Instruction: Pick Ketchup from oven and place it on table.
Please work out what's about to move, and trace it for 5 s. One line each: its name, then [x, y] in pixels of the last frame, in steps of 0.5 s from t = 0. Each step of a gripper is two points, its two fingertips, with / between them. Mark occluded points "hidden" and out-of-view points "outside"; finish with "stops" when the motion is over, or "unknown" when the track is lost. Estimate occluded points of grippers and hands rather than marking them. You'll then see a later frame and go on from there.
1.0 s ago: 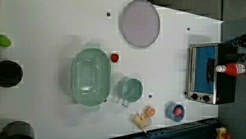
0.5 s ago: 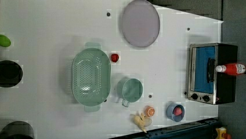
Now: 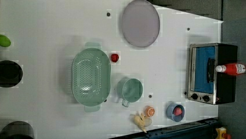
red ketchup bottle: [232, 69] [232, 69] [232, 69] [232, 69] [232, 69] [233, 69] [233, 69] [242, 55] [237, 45] [207, 53] [182, 63]
black robot gripper: outside outside outside [238, 61]/[239, 77] [238, 62]/[239, 77] [238, 63]/[238, 77] [238, 64]/[238, 78] outside [236, 36]/[244, 53] [202, 44]/[213, 59] [179, 54]/[190, 66]

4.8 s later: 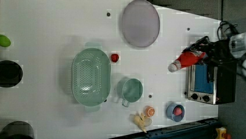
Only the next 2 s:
red ketchup bottle: [188, 60] [175, 67] [162, 74] [159, 78] [160, 79]
black robot gripper: [184, 51]/[195, 64] [171, 59]/[182, 71] [160, 67]/[169, 77] [163, 65]/[172, 78] [197, 50]/[207, 68]

